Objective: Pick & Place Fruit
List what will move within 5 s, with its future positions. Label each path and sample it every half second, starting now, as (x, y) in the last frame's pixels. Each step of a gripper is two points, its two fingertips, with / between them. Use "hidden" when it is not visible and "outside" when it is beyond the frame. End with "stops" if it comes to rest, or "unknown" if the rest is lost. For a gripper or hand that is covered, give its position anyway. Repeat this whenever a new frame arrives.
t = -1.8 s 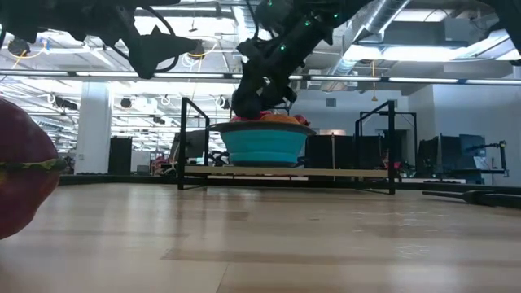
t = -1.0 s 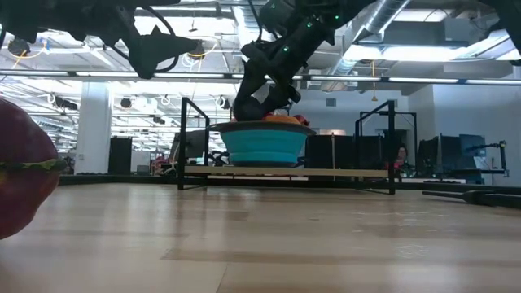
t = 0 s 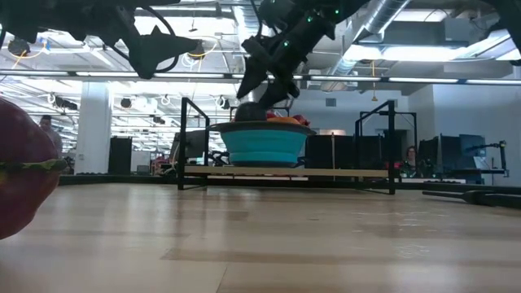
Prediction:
red mango: (8, 168) (8, 168) (8, 168) (8, 168) (11, 168) (25, 158) (55, 114) hidden hidden hidden (171, 23)
robot's left gripper: (196, 44)/outside (193, 40)/outside outside outside (2, 80)/outside (21, 184)/outside (86, 110)/outside outside outside outside (175, 1)/outside
robot's right gripper: (238, 98)/(254, 110) (244, 82)/(260, 88) outside/(232, 26) outside outside outside outside outside/(192, 2) outside outside outside/(189, 3)

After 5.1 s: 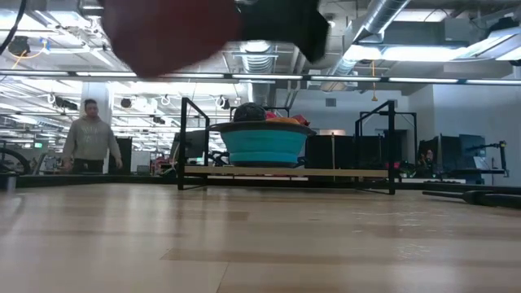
red mango: (171, 23) (287, 37) (263, 64) (253, 86) (256, 92) (260, 107) stops
robot's left gripper: (187, 7)/outside outside outside outside outside outside outside outside outside outside outside
robot's right gripper: outside/(208, 33) (285, 16)/(302, 39) (257, 52)/(272, 64) (249, 76)/(264, 88) (251, 80)/(269, 93) (251, 81)/(271, 94) (253, 64)/(272, 80) outside/(292, 20) outside outside outside

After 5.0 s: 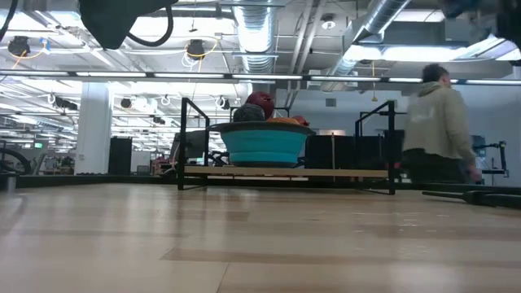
dark avocado: (249, 118) (249, 118) (249, 118) (249, 118) (249, 118) (249, 118) (256, 119) (257, 119) (260, 120) (256, 120) (251, 120)
black can opener: (485, 198) (485, 198) (485, 198) (477, 197) (418, 167) (339, 129) (333, 140) (322, 141) (320, 162) (323, 165) (324, 165)
robot's right gripper: outside (519, 135)/outside (494, 187)/outside (511, 215)/(519, 211) (424, 143)/(432, 149) (329, 128)/(338, 133) (326, 147)/(334, 151) (311, 133)/(318, 137) (313, 162)/(320, 163) (313, 164)/(327, 166) (317, 149)/(337, 152)

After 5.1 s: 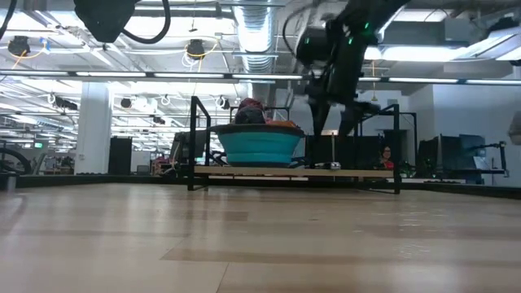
robot's left gripper: outside outside outside outside outside (140, 52)/(109, 15) (141, 62)/(116, 31) (144, 78)/(128, 56) (146, 91)/(131, 70) (146, 103)/(132, 85) (147, 105)/(133, 87)
robot's right gripper: (316, 139)/(336, 144) (320, 65)/(328, 78) outside/(313, 23) outside outside outside outside outside outside outside outside

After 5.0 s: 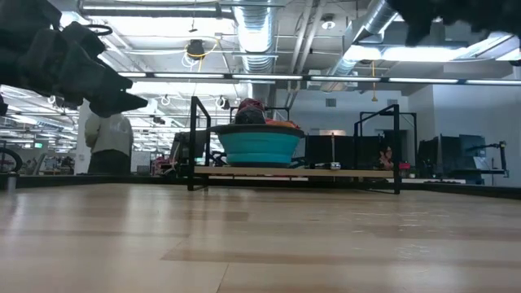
robot's left gripper: (147, 105)/(133, 87) (147, 104)/(133, 86) (147, 104)/(133, 85) (148, 103)/(134, 84) (148, 101)/(135, 82) (149, 100)/(135, 81) (149, 99)/(135, 80) (149, 99)/(135, 79) stops
robot's right gripper: outside (417, 20)/(399, 39) (422, 57)/(406, 74) (438, 61)/(414, 73) (432, 67)/(411, 82) (430, 86)/(409, 96) (433, 63)/(411, 75) (415, 71)/(402, 81) (419, 68)/(404, 79) (424, 64)/(406, 77) (423, 64)/(406, 78)

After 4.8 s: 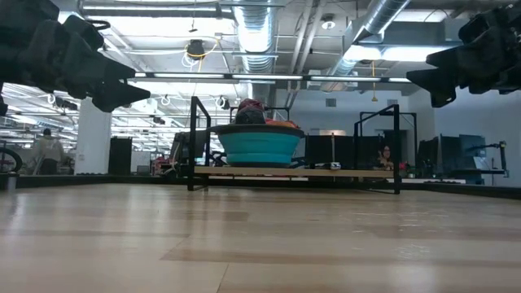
robot's left gripper: (150, 96)/(136, 76) (150, 95)/(136, 76) (150, 95)/(136, 76) (150, 95)/(136, 75) (151, 96)/(143, 79) (144, 67)/(132, 44) (107, 46)/(107, 46) (110, 43)/(109, 43) (110, 39)/(109, 39) stops
robot's right gripper: (424, 63)/(407, 78) (417, 69)/(413, 72) (420, 68)/(419, 68) stops

